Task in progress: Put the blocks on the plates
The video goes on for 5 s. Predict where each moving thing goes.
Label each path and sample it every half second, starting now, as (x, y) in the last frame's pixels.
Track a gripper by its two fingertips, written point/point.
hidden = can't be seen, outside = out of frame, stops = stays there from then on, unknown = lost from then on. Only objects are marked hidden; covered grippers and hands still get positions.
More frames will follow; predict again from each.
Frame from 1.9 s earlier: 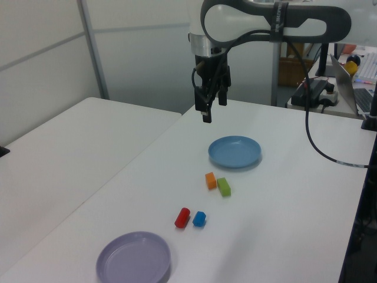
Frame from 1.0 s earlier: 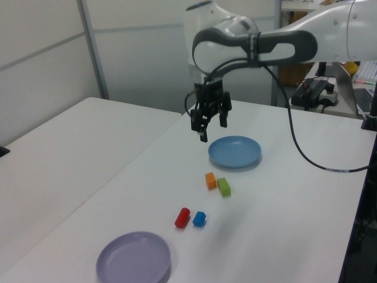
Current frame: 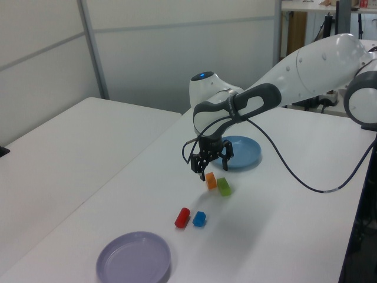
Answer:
orange block: (211, 180) (212, 180) (214, 162) (222, 150) (229, 156) stops
green block: (224, 187) (224, 187) (225, 187) (225, 187) (225, 187) (225, 187) (225, 187) (223, 189) (223, 189) (221, 158) (221, 140)
gripper: (225, 169)/(204, 179) (220, 178)/(207, 184) (215, 172)/(207, 175) (227, 148)/(219, 150) (233, 153)/(223, 156) (238, 156)/(224, 161) (230, 174)/(215, 178) (227, 183)/(213, 188) (225, 185)/(217, 188) (221, 154)/(214, 156) (221, 132)/(214, 135)

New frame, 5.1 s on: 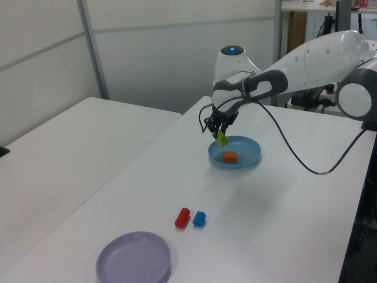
green block: (221, 138) (223, 147) (221, 150) (221, 150) (221, 150) (221, 150) hidden hidden (221, 150) stops
red cylindrical block: (183, 218) (183, 218) (183, 218) (183, 218) (183, 218) (183, 218) (183, 218) (181, 217) (156, 206) (147, 246) (146, 248)
gripper: (222, 134)/(216, 136) (228, 138)/(217, 143) (210, 136)/(192, 145) (182, 148)/(164, 161) (185, 183)/(175, 203) (189, 192)/(186, 213) (188, 203)/(187, 224) (188, 210)/(186, 225) (166, 199)/(161, 214) (154, 237)/(148, 257) (153, 234)/(144, 257)

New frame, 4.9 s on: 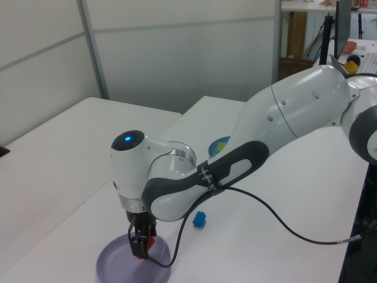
blue hexagonal block: (199, 219) (199, 219) (199, 219) (200, 219) (190, 210) (146, 223) (135, 241) (131, 247) stops
gripper: (152, 236)/(145, 256) (171, 210)/(158, 234) (201, 202)/(190, 223) (204, 212)/(197, 227) (192, 207)/(187, 216) (151, 220)/(144, 229) (137, 238)/(130, 247) (140, 222)/(125, 242) (175, 180)/(157, 200) (211, 129)/(192, 145) (226, 111)/(209, 126)

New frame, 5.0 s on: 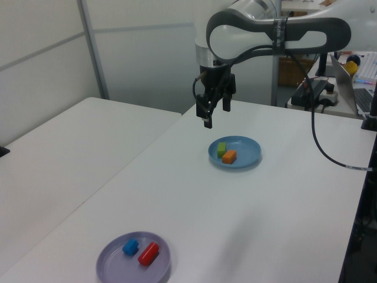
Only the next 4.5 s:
gripper: (226, 111)/(209, 126) (226, 113)/(210, 129) (225, 112)/(210, 128) (221, 110)/(205, 124) (222, 111)/(207, 124) (222, 111)/(207, 125) (215, 118)/(201, 132) stops

